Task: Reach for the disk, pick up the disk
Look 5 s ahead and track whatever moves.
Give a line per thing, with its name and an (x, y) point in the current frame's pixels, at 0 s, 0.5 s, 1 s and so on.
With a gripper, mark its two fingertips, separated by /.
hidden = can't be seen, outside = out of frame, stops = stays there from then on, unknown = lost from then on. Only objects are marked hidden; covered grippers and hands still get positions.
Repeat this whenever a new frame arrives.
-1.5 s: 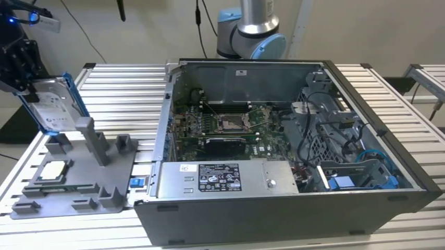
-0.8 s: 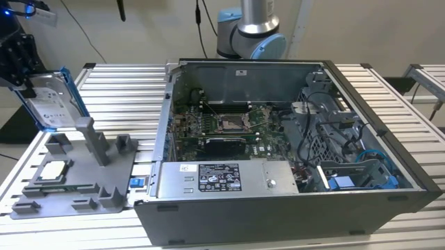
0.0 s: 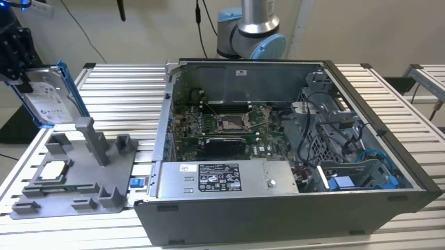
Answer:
hard disk in blue caddy: (49, 95) (47, 91) (45, 87) (44, 83) (41, 79) (39, 75) (37, 70) (34, 65) (32, 60) (29, 56) (27, 51)
gripper: (31, 89)/(31, 89) (29, 86)/(29, 86) (26, 81)/(26, 81) (23, 77)/(23, 77) (20, 72)/(20, 72) (17, 67)/(17, 67) (14, 63)/(14, 63) (11, 58)/(11, 58) (7, 52)/(7, 52) (4, 47)/(4, 47) (0, 42)/(0, 42)

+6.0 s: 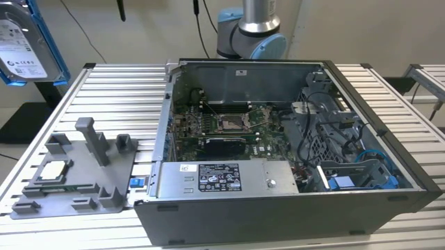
hard disk in blue caddy: (22, 42) (18, 35) (15, 28) (11, 21) (6, 11) (4, 9) (4, 8) (4, 8) (4, 8) (9, 8) (16, 8)

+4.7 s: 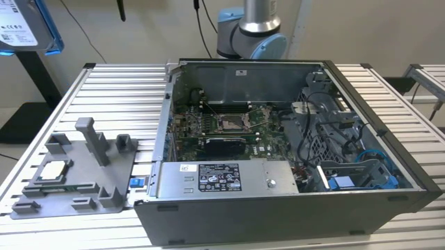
hard disk in blue caddy: (11, 8) (19, 8) (25, 8) (31, 8) (37, 8) (48, 8) (54, 8) (60, 8) (66, 8) (71, 8) (77, 8)

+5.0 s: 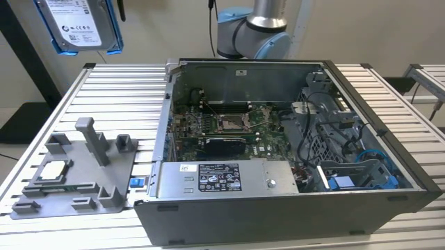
hard disk in blue caddy: (77, 8) (84, 8) (90, 8) (97, 8) (106, 8) (117, 8) (130, 8) (144, 8) (159, 8) (172, 8) (186, 8)

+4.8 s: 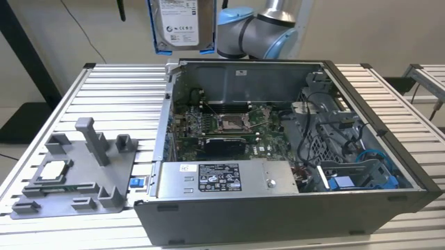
hard disk in blue caddy: (181, 8) (195, 8) (208, 8) (220, 8) (236, 8) (250, 8) (264, 8) (277, 8) (290, 8) (302, 8) (314, 8)

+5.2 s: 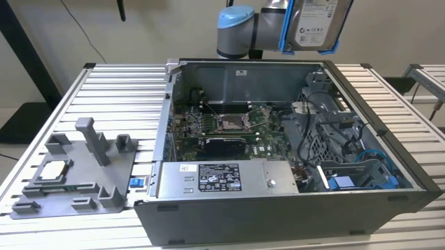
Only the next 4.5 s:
hard disk in blue caddy: (319, 8) (332, 8) (340, 8) (343, 8) (344, 8) stops

